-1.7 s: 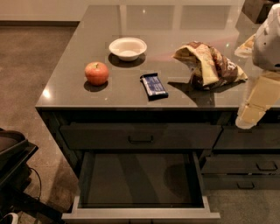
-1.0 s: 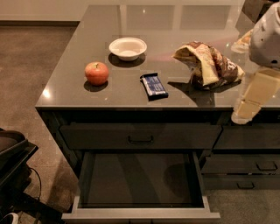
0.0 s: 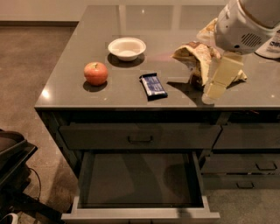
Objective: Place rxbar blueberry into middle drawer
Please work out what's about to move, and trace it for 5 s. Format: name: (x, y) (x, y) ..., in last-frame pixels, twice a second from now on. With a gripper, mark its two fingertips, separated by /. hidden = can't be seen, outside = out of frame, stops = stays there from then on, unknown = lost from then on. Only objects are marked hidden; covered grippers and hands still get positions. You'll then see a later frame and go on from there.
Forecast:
robot gripper: (207, 101)/(199, 36) (185, 93)/(175, 33) (174, 91)/(164, 34) (168, 91)/(159, 37) (163, 92)/(155, 39) (161, 91)/(152, 41) (157, 89)/(147, 41) (157, 89)/(147, 42) (161, 97)/(151, 50) (164, 102)/(154, 56) (162, 102)/(152, 58)

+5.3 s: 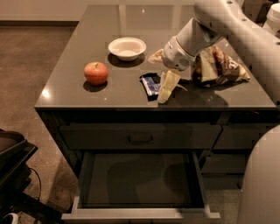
robot gripper: (161, 101)/(150, 60) (159, 103)/(149, 62) (159, 104)/(149, 63) (159, 104)/(149, 64) (160, 104)/(148, 66) (157, 104)/(146, 68) (156, 104)/(145, 70) (152, 100)/(143, 73) (150, 97)/(143, 75) stops

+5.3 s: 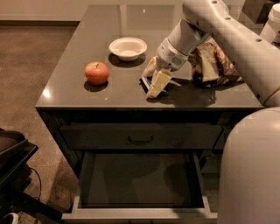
blue rxbar snack bar: (154, 87) (152, 79) (133, 72) (125, 74) (125, 85) (117, 113) (131, 150) (131, 154) (142, 161) (151, 177) (155, 183)
robot gripper: (150, 96)/(143, 76) (145, 88)/(143, 65) (119, 81)/(125, 48) (110, 83)/(118, 49) (108, 95)/(120, 62) (99, 124)/(113, 91) (116, 158)/(133, 128) (116, 162)/(133, 133) (129, 168)/(142, 141) (142, 184)/(152, 158) (147, 190)/(156, 165)

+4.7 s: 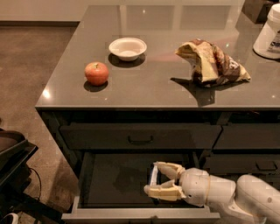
blue rxbar snack bar: (154, 182) (156, 183) (157, 185) (163, 184) (166, 179) (165, 179) (164, 182) (162, 185) stops
robot gripper: (147, 189)/(156, 164) (148, 190)/(157, 166) (149, 191)/(158, 168) (157, 188)/(164, 168) (159, 182)/(168, 165) (157, 181)/(167, 166) (156, 185)/(166, 171) (154, 187)/(164, 174) (154, 187)/(164, 174) (154, 187)/(168, 172) (153, 193)/(175, 170)

